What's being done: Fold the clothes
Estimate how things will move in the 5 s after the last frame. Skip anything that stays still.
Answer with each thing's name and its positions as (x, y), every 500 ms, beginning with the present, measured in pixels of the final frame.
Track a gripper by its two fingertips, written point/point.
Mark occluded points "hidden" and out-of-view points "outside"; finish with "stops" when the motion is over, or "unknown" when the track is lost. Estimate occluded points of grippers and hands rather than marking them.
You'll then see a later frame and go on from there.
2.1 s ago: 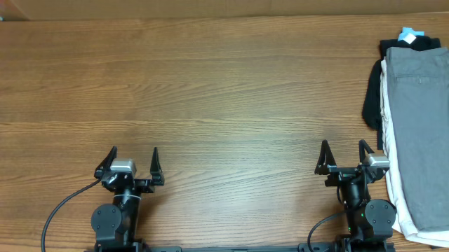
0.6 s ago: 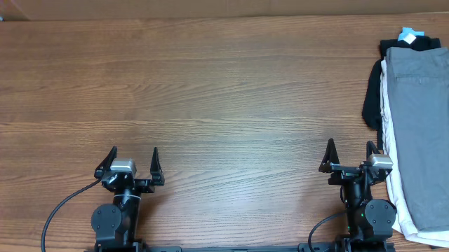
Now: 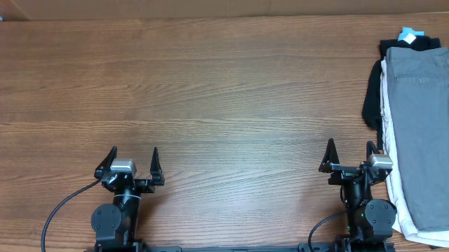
robot's right gripper: (330, 140)/(367, 142) (330, 140)/(367, 142) (330, 140)/(367, 142) (330, 140)/(367, 142) (330, 140)/(367, 142) (330, 140)/(367, 142) (330, 140)/(367, 142) (330, 140)/(367, 142) (326, 139)/(361, 137) (310, 153)/(337, 135) (350, 115)/(389, 109)

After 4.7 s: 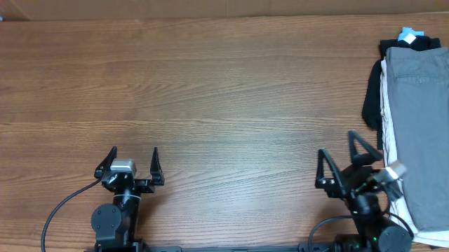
grey shorts: (431, 137) (431, 137) (431, 137) (431, 137) (431, 137) (431, 137) (431, 137) (431, 137) (434, 132) (400, 106) (279, 98)
robot's right gripper: (323, 148)/(352, 131) (363, 75)/(406, 81) (375, 17)/(417, 27) (390, 31)/(430, 37) (384, 66)/(419, 67) (384, 73)/(413, 73) (391, 77)/(414, 78) (400, 77)/(404, 77) (408, 69)/(409, 69) (354, 27)/(354, 27) (214, 50)/(215, 50)

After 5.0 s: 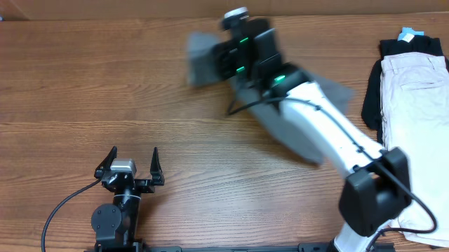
grey shorts: (279, 98) (214, 112) (214, 112) (214, 112) (214, 112) (214, 112) (214, 112) (219, 115) (229, 120) (234, 123) (234, 123)
robot's right gripper: (214, 50)/(215, 50) (167, 75)/(193, 65) (270, 66)/(304, 70) (286, 115)/(319, 125) (284, 143)/(312, 153) (278, 147)/(301, 158) (280, 147)/(297, 155) (288, 149)/(288, 149) (314, 153)/(314, 154) (313, 151)/(347, 161) (293, 122)/(324, 137)

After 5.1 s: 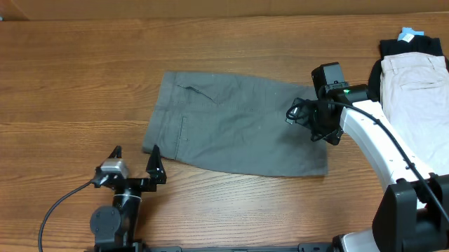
grey shorts: (234, 123) (234, 123) (234, 123) (234, 123) (234, 123) (233, 124) (231, 125) (230, 126) (229, 128) stops
robot's left gripper: (121, 147)/(155, 145) (137, 135)/(170, 146) (139, 127)/(172, 127) (129, 133)/(161, 126) (136, 147)/(166, 137) (153, 140)/(153, 140) (150, 135)/(150, 135) (145, 130)/(146, 130) (146, 135)/(146, 135) (146, 140)/(146, 140) (155, 145)/(155, 145)
robot's right gripper: (291, 120)/(321, 134) (288, 114)/(318, 130) (287, 116)/(316, 131) (281, 120)/(310, 136) (281, 118)/(309, 134) (281, 118)/(309, 134) (289, 124)/(318, 140) (300, 141)/(331, 158) (296, 159)/(325, 175) (310, 169)/(310, 170) (314, 147)/(314, 147)

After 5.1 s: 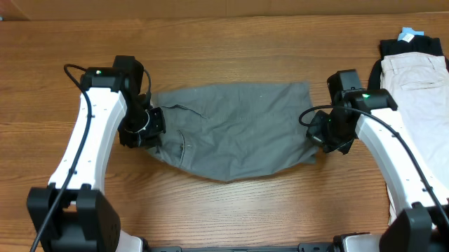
grey shorts: (229, 130) (226, 132) (226, 132) (226, 132) (226, 132) (226, 132) (227, 129) (232, 125) (233, 140) stops
robot's left gripper: (157, 144)/(159, 144) (147, 143)/(164, 138) (132, 160)/(157, 148) (152, 184)/(173, 171) (147, 174)/(166, 163) (158, 173)/(158, 173) (151, 159)/(152, 159) (139, 134)/(139, 133) (114, 142)/(151, 126) (126, 138)/(158, 124) (143, 137)/(168, 126)
robot's right gripper: (316, 143)/(316, 143) (317, 141)/(317, 141) (317, 139)/(318, 140) (317, 136)/(319, 137) (317, 137)/(319, 137) (317, 136)/(318, 136) (323, 117)/(323, 117) (331, 101)/(331, 101) (335, 103)/(336, 103) (337, 103)/(337, 103) (340, 104)/(340, 104)

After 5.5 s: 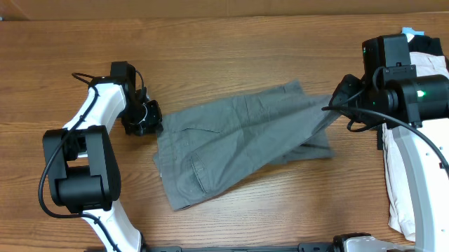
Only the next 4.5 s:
grey shorts: (233, 140) (231, 133) (229, 126) (234, 134) (239, 137) stops
robot's left gripper: (156, 130)/(161, 128) (158, 126)/(159, 126) (144, 87)/(144, 87) (154, 108)/(154, 108) (160, 127)/(160, 127) (157, 132)/(158, 132) (158, 129)/(159, 129) (157, 129)/(159, 129) (151, 127)/(166, 124) (137, 121)/(169, 112)
robot's right gripper: (341, 104)/(341, 104) (342, 102)/(343, 102) (344, 109)/(344, 109) (339, 136)/(339, 136) (317, 121)/(351, 140) (304, 72)/(336, 84) (294, 95)/(315, 101) (288, 104)/(308, 109) (298, 106)/(298, 106) (299, 108)/(299, 108)

